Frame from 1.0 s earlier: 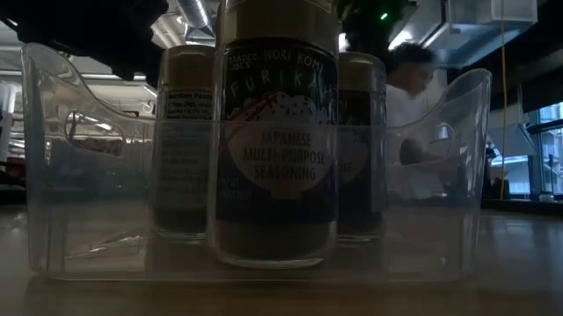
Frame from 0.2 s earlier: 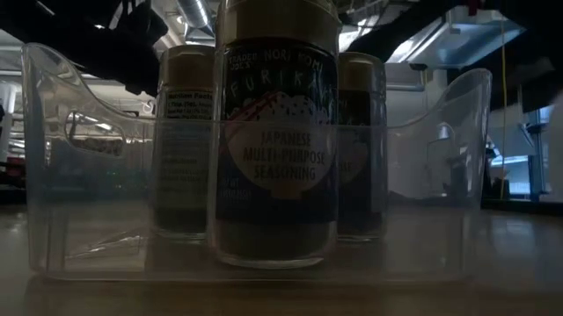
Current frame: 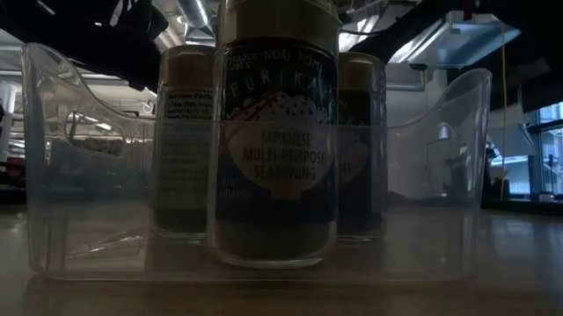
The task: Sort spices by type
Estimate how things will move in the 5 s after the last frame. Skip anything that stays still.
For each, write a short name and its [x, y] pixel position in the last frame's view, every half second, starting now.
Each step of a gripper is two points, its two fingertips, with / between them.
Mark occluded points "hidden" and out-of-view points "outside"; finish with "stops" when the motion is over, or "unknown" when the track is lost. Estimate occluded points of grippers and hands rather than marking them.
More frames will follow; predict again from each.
robot's left gripper: [207, 94]/[200, 88] [206, 95]/[200, 88] [206, 95]/[203, 91] [205, 97]/[204, 93] [205, 99]/[205, 90] [203, 102]/[203, 96] [185, 128]/[184, 126] [183, 119]/[183, 119] [164, 116]/[164, 116] [153, 81]/[153, 81] [153, 84]/[153, 83]
robot's right gripper: [326, 171]/[327, 169] [326, 170]/[327, 165] [331, 118]/[333, 118] [357, 107]/[359, 111] [399, 89]/[401, 100] [407, 90]/[401, 101] [412, 120]/[410, 125] [426, 123]/[426, 124] [434, 111]/[434, 112] stops

